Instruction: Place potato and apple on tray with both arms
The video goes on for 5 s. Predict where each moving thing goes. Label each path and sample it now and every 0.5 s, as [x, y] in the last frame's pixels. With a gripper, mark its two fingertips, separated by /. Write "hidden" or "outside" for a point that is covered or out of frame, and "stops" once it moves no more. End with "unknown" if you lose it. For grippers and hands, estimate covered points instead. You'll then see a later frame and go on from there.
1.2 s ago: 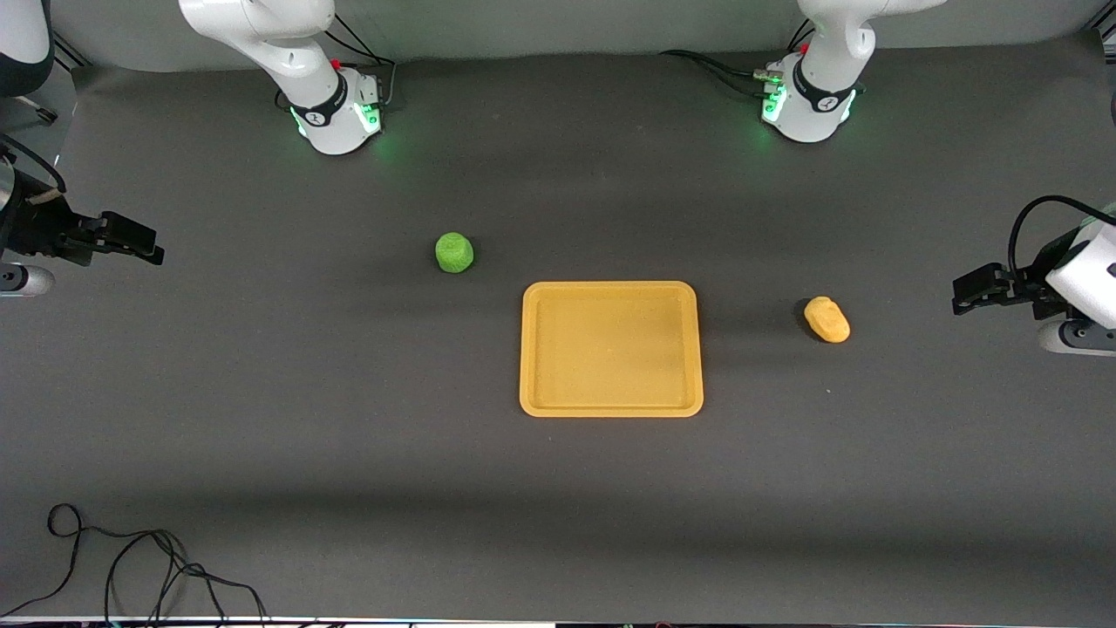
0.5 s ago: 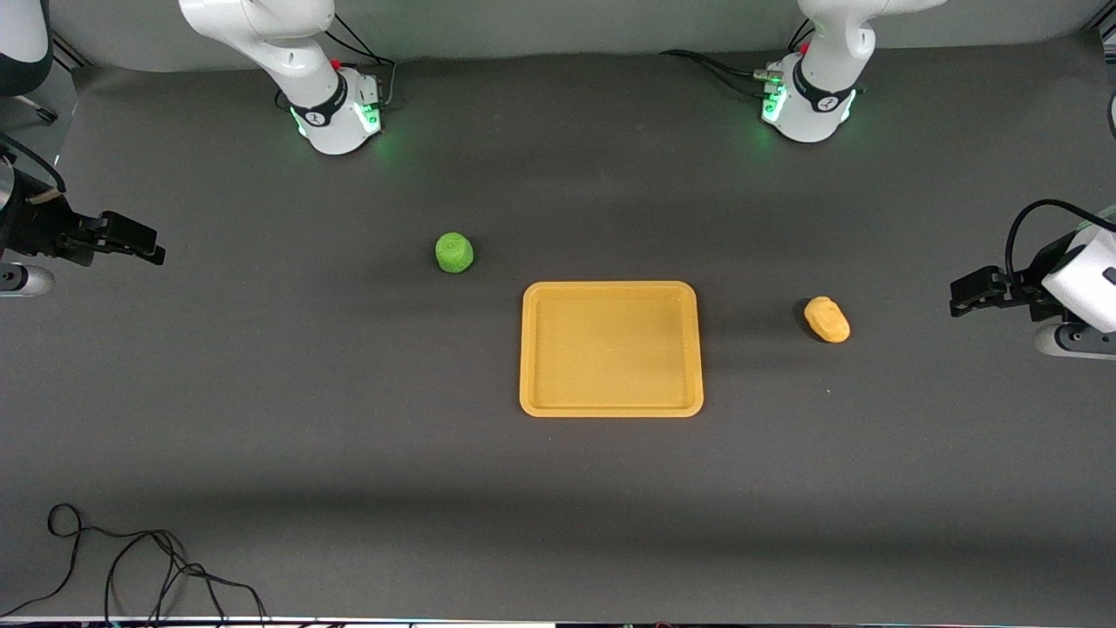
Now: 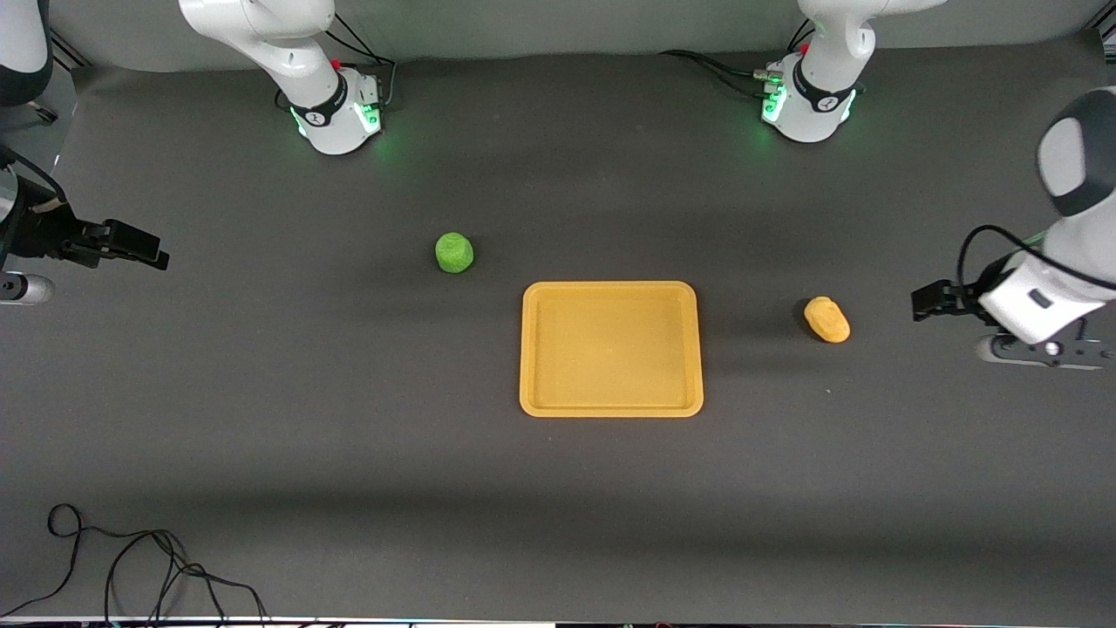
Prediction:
green apple: [453, 253] [453, 253] [453, 253] [453, 253] [453, 253] [453, 253] [453, 253] [453, 253] [452, 256] [445, 258] [425, 250]
yellow potato: [827, 319] [827, 319] [827, 319] [824, 319] [811, 321] hidden hidden hidden hidden hidden [650, 340]
robot's left gripper: [919, 313]/[985, 317] [834, 312]/[882, 308] [813, 318]/[856, 306] [811, 327]/[839, 318] [796, 328]/[827, 322] [702, 328]/[733, 331] [671, 330]/[701, 335] [668, 337]/[697, 343] [667, 338]/[697, 344] [664, 342]/[706, 349] [738, 335]/[794, 337]
robot's right gripper: [101, 262]/[164, 263] [102, 262]/[165, 264] [199, 252]/[262, 255] [351, 216]/[412, 219] [379, 177]/[434, 177] [398, 180]/[448, 180] [418, 220]/[464, 220] [429, 243]/[472, 244] [432, 251]/[472, 252] [430, 257]/[459, 259] [395, 238]/[430, 241]

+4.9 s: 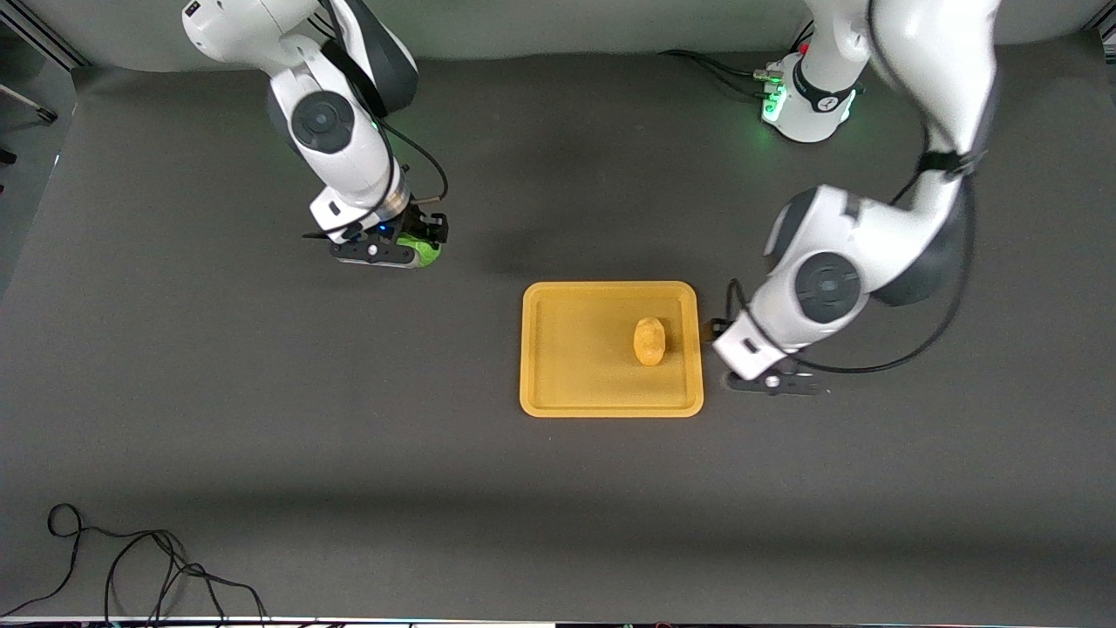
green apple: [418, 248] [470, 267] [521, 286] [574, 306] [601, 328] [601, 341] stops
yellow potato: [649, 340] [658, 342] [668, 343] stops
robot's left gripper: [722, 338]/[776, 341] [867, 322]/[933, 323] [911, 319]/[981, 321] [939, 317]/[1014, 325] [958, 297]/[1035, 305] [959, 288]/[1036, 296] [957, 293]/[1033, 300] stops
robot's right gripper: [400, 241]/[434, 245] [379, 230]/[419, 234] [455, 281]/[497, 286] [574, 290]/[612, 297] [586, 327]/[620, 334] [584, 338]/[615, 344] [581, 336]/[625, 346] [565, 305]/[617, 318] [430, 255]/[495, 265] [248, 254]/[314, 258] [126, 258]/[188, 258]

